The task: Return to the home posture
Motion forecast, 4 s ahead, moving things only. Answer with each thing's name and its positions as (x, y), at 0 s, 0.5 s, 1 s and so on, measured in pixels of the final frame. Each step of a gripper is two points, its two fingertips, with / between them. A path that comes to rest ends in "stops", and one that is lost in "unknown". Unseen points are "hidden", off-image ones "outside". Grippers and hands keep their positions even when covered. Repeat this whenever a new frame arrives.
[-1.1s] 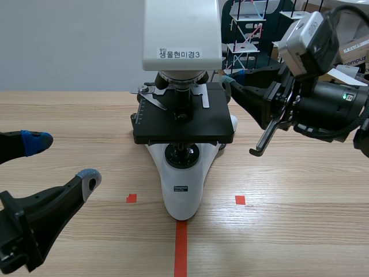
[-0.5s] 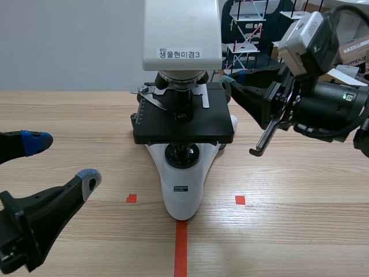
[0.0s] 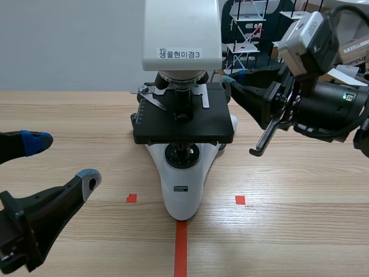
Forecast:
robot's right gripper: (227, 78)/(227, 78) (240, 90)/(241, 89) (260, 178)/(299, 129) (278, 244)/(324, 173) (279, 239)/(326, 169) stops

